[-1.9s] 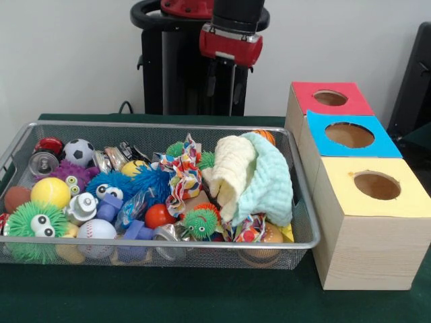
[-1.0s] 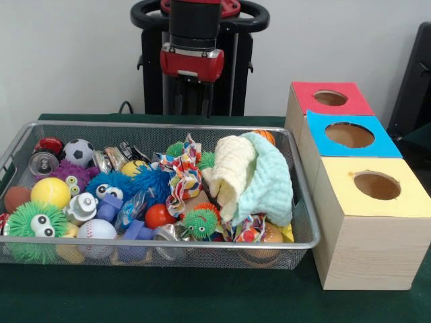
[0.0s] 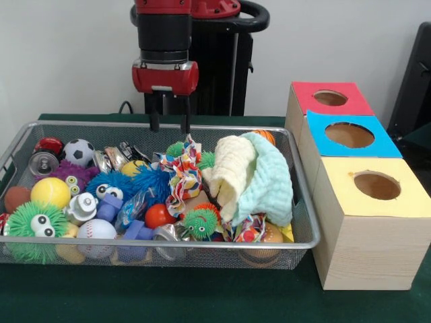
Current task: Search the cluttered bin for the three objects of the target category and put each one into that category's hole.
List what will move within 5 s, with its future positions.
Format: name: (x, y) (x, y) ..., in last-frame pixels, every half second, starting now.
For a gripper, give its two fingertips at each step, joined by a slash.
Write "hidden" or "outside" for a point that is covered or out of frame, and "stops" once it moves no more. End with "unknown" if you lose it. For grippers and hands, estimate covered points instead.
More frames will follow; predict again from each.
blue spiky toy: (152, 184) (152, 184) (152, 184) (152, 184) (152, 184) (152, 184) (152, 184) (150, 184) (150, 183) (149, 186) (145, 190)
crumpled polka-dot paper: (182, 175) (182, 175) (182, 175) (182, 175) (182, 175) (182, 176) (186, 180) (185, 181) (184, 184) stops
small green and orange spiky toy: (181, 153) (181, 153) (181, 153) (181, 153) (181, 154) (182, 155) (187, 159) (185, 161) (185, 164) (182, 166) (172, 168)
gripper: (180, 133)/(157, 131) (163, 135)/(140, 134) (159, 143)/(137, 143) (181, 149)/(160, 150) (180, 149)/(159, 151) (181, 152)/(160, 154) (182, 158)/(160, 162) (176, 163)/(154, 167) (173, 169)/(151, 175) (170, 176)/(147, 182) (154, 181)/(131, 186)

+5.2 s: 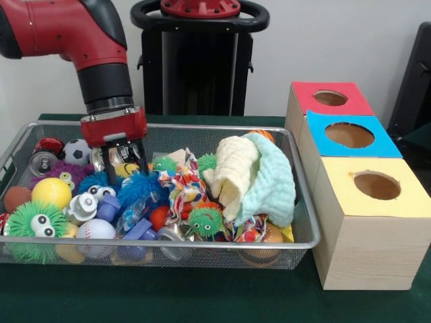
gripper: (141, 180)/(117, 186) (112, 180)/(86, 185) (110, 186)/(83, 191) (154, 195)/(129, 201) (174, 195)/(150, 201) (130, 191)/(104, 195) (87, 183)/(60, 185) (100, 186)/(73, 189) (118, 194)/(91, 198) (119, 196)/(90, 200) (112, 196)/(83, 199)

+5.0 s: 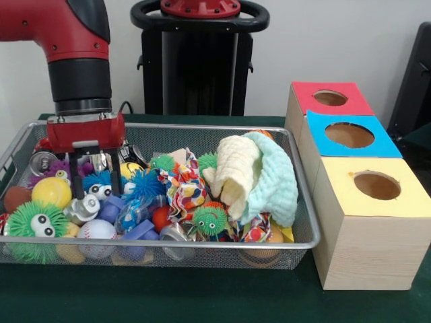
gripper: (111, 196)/(82, 199) (104, 203)/(74, 206) (99, 219)/(69, 223) (92, 232)/(62, 235) (85, 237)/(54, 240) stops

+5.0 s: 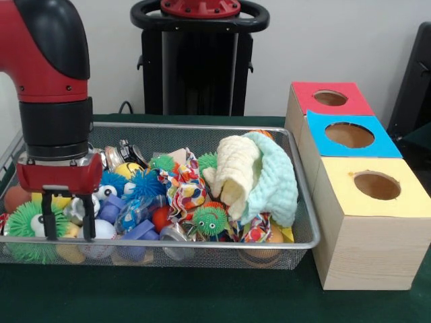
white baseball: (97, 238) (98, 238) (98, 237) (98, 235) (97, 233) (93, 235) (88, 239) (88, 239) (89, 239) (92, 239) (94, 238)
gripper: (83, 240)/(54, 239) (90, 235)/(62, 234) (91, 229)/(64, 227) (90, 226)/(64, 223) (88, 218)/(63, 215) (71, 229)/(45, 225) (68, 234)/(42, 231) (68, 234)/(41, 230) (65, 234)/(38, 229) (59, 234)/(34, 229) (64, 234)/(40, 230)

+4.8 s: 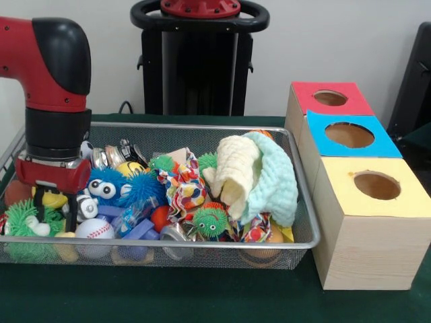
clear plastic bottle with white cap: (80, 208) (80, 208) (80, 208) (82, 209) (82, 209) (84, 209) (85, 209) (87, 208) (90, 207) (91, 202) (84, 194)
large green spiky toy: (33, 231) (34, 231) (34, 232) (35, 233) (35, 233) (35, 233) (36, 233) (39, 232) (46, 230) (53, 231) (53, 230)
yellow tennis ball: (51, 192) (51, 192) (52, 192) (54, 193) (55, 193) (55, 194) (56, 194) (56, 193) (51, 194) (39, 197) (34, 198)
white baseball: (94, 238) (94, 238) (94, 239) (98, 239) (98, 239) (100, 239) (100, 239) (102, 238) (108, 238) (113, 238) (112, 238)
gripper: (65, 234)/(40, 229) (66, 234)/(42, 230) (66, 236)/(43, 233) (71, 234)/(49, 232) (71, 235)/(49, 234) (72, 236)/(50, 234) (62, 236)/(62, 236) (64, 236)/(64, 236) (94, 223)/(94, 223) (98, 216)/(98, 216) (94, 183)/(94, 183)

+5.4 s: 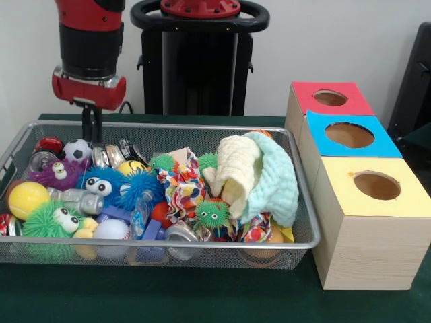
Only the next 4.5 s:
gripper: (90, 141)/(90, 141) (108, 115)/(108, 115) (124, 124)/(124, 124) (119, 127)/(119, 127) (119, 127)/(97, 123) (114, 128)/(92, 124) (116, 147)/(93, 143) (112, 166)/(89, 163) (99, 185)/(75, 181) (93, 200)/(68, 197)

